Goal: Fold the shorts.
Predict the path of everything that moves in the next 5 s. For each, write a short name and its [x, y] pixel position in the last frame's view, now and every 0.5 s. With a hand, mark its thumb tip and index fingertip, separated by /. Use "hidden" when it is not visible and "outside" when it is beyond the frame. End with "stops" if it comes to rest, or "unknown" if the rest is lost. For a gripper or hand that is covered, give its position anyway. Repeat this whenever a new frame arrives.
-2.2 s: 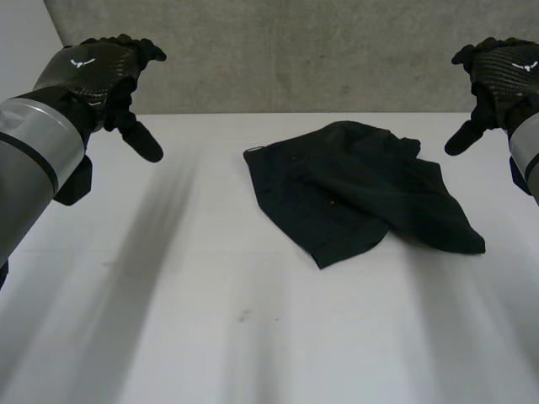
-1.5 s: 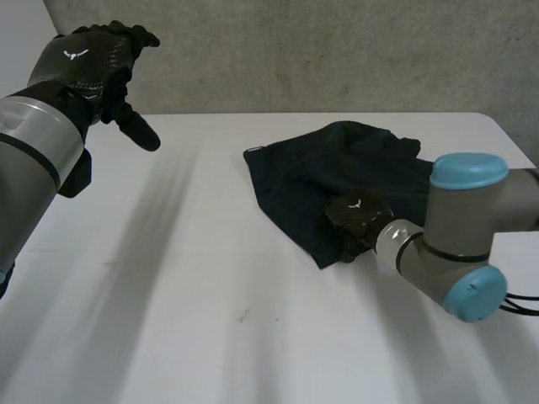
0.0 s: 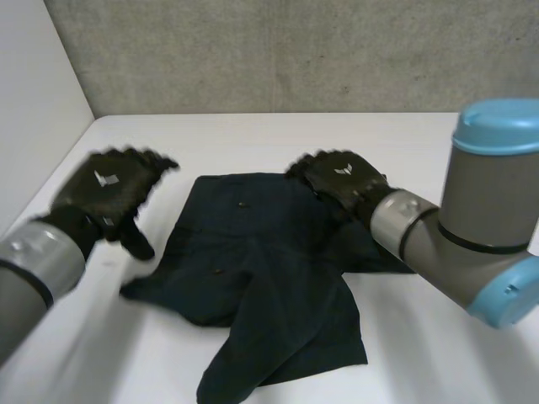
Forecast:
dark shorts: [274, 263] [271, 265] [269, 266] [125, 231] [134, 232] [192, 243] [249, 253] [240, 255] [233, 240] [234, 154] [239, 93]
left robot hand: [149, 256]/[177, 166] [150, 303]/[177, 233] [147, 334]/[175, 282] outside outside outside [208, 284]/[233, 223] [157, 318]/[190, 253] [147, 265]/[167, 227] [149, 130]/[160, 109] [157, 49]/[161, 36]
right robot hand: [335, 221]/[287, 174] [344, 259]/[304, 199] [351, 290]/[318, 219] [357, 280]/[326, 207] [368, 288]/[333, 215] [380, 302]/[339, 230] [392, 316]/[344, 245] [360, 289]/[339, 255] [370, 242]/[354, 219] [372, 129]/[358, 105] [366, 62]/[353, 36]

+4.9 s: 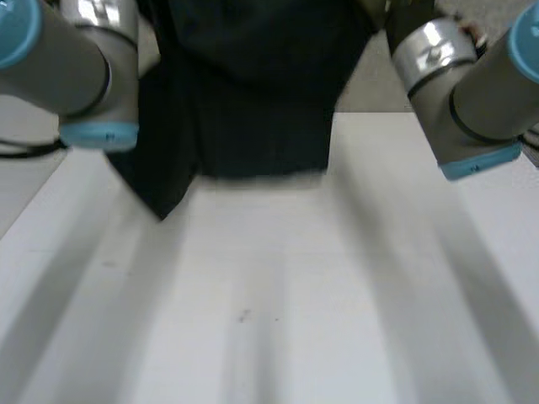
dark shorts: [236, 72] [254, 181] [255, 213] [250, 229] [245, 251] [239, 273] [237, 284] [242, 189] [260, 108] [270, 226] [259, 275]
left robot hand: [152, 8]/[156, 0] [178, 209]/[182, 178] [191, 224]/[202, 189] [189, 220]/[206, 184] [170, 260]/[188, 220] [150, 300]/[169, 256] [144, 319]/[163, 274] [152, 311]/[171, 268] outside [163, 298]/[187, 257] [145, 353]/[180, 303]
right robot hand: [371, 25]/[359, 0] [347, 207]/[332, 180] [342, 264]/[325, 238] [343, 285]/[326, 260] [349, 298]/[331, 272] [355, 311]/[335, 285] [357, 313]/[336, 288] [355, 305]/[334, 281] outside [360, 281]/[341, 256] [380, 333]/[360, 311]

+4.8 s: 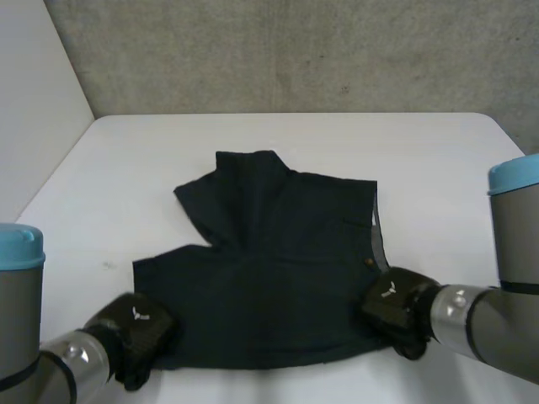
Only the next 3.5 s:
dark shorts: [260, 273] [258, 278] [255, 283] [252, 276] [250, 270] [254, 250] [262, 221] [269, 198]
left robot hand: [137, 383]/[176, 330] [156, 309]/[186, 263] [174, 235]/[195, 196] [168, 280]/[190, 225] [162, 325]/[184, 254] [173, 293]/[191, 228] [194, 210]/[207, 167] [211, 143]/[219, 118]
right robot hand: [381, 333]/[360, 311] [379, 333]/[359, 311] [378, 333]/[357, 311] [364, 306]/[347, 274] [351, 279]/[336, 237] [347, 243]/[334, 202] [350, 201]/[337, 168] [353, 168]/[339, 141]

